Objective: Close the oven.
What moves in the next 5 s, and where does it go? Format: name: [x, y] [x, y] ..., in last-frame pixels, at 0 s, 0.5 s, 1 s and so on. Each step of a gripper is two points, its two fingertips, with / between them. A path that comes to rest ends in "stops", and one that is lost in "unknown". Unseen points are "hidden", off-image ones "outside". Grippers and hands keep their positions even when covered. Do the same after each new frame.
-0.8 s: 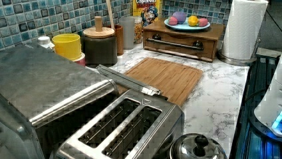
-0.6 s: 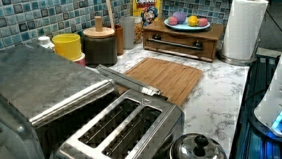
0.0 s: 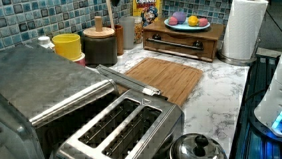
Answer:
toaster oven door with metal handle: [112, 94] [112, 94] [112, 94] [112, 94] [112, 94] [112, 94] [112, 94] [112, 94] [111, 91] [107, 87] [102, 83]
black robot gripper: [116, 6]/[114, 5] [131, 26]/[129, 25] [134, 42]/[132, 40] [137, 57]/[135, 55] [136, 71]/[134, 69] [134, 83]/[131, 80] [133, 87]/[130, 85] [132, 88]/[129, 85] [130, 85]/[127, 83] [122, 77]/[119, 75] [113, 69]/[109, 68]

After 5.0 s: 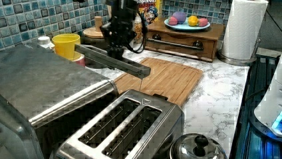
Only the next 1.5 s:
toaster oven door with metal handle: [102, 83] [91, 80] [87, 80] [85, 80]
black robot gripper: [113, 69]/[109, 68] [89, 57]/[86, 56] [79, 51]/[76, 49] [92, 48]/[89, 47]

